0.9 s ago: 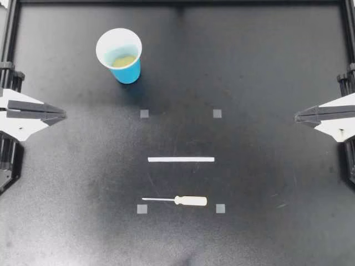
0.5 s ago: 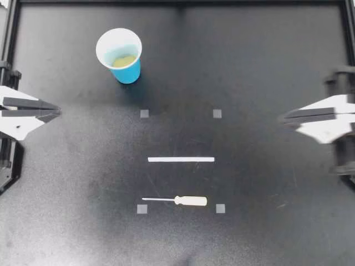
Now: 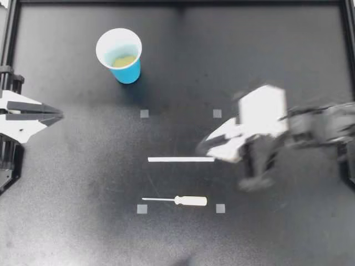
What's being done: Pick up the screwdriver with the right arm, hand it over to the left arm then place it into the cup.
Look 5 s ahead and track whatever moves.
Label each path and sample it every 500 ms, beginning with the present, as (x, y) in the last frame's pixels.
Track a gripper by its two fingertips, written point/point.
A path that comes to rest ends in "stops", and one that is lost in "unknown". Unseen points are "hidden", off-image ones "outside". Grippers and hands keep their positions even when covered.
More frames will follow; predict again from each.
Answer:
yellow-handled screwdriver: (176, 200) (176, 200) (176, 200) (176, 200) (175, 200) (169, 197) (162, 177) (149, 143) (135, 131) (126, 126) (124, 125)
robot's left gripper: (56, 112)/(55, 119) (57, 115)/(57, 121) (57, 117)/(57, 123) (57, 117)/(56, 123) (56, 116)/(56, 123) (57, 117)/(56, 124) (65, 98)/(61, 138) (86, 97)/(83, 137) (114, 102)/(110, 142) (117, 112)/(115, 131) (116, 119)/(116, 120)
robot's right gripper: (207, 143)/(207, 139) (185, 202)/(185, 171) (179, 209)/(182, 180) (182, 209)/(184, 183) (181, 203)/(183, 188) (179, 200)/(179, 195) (171, 187)/(171, 182) (157, 144)/(157, 139) (142, 131)/(142, 125) (135, 129)/(136, 124) (134, 134)/(137, 117)

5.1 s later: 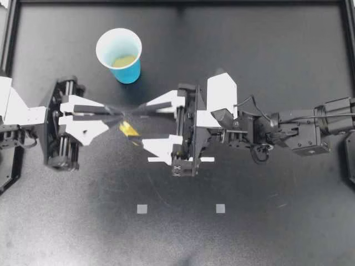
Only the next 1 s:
yellow-handled screwdriver: (123, 125) (110, 69) (117, 35)
robot's left gripper: (116, 117)/(115, 118) (102, 59)/(102, 60) (112, 26)/(113, 27)
robot's right gripper: (133, 140)/(138, 108) (161, 123)/(167, 83) (175, 120)/(179, 80)

